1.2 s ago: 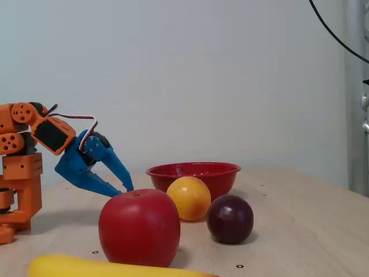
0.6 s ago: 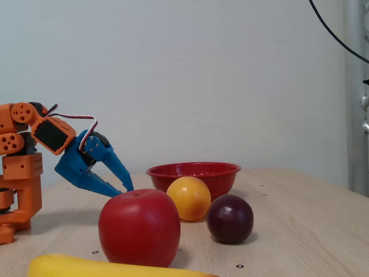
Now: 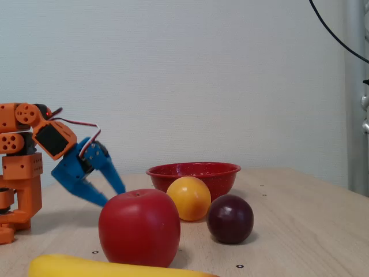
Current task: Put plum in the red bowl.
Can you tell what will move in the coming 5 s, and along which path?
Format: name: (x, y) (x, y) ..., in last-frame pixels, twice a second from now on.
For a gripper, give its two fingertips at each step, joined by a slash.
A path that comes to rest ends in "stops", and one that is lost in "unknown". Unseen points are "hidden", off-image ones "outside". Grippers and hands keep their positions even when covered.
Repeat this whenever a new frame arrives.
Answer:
blue robot gripper: (111, 207)/(124, 193) (114, 183)/(120, 179) (143, 181)/(181, 168) (171, 180)/(242, 157) (181, 208)/(272, 169) (188, 224)/(280, 187) (194, 238)/(286, 201) (199, 242)/(290, 203) (204, 242)/(290, 204) (204, 242)/(283, 214) (204, 242)/(275, 223)

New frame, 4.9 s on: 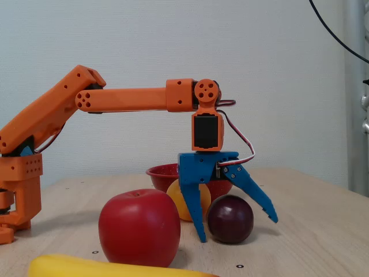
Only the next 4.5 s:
dark purple plum: (230, 219) (228, 219) (221, 198) (201, 152) (178, 136) (189, 164) (198, 182) (183, 183) (181, 183) (179, 183)
blue robot gripper: (204, 242)/(277, 222) (204, 240)/(266, 227) (199, 217)/(253, 207) (183, 170)/(229, 159) (164, 152)/(199, 143) (167, 164)/(202, 145) (177, 156)/(195, 143) (176, 146)/(180, 142) (158, 167)/(161, 162) (142, 186)/(146, 181)

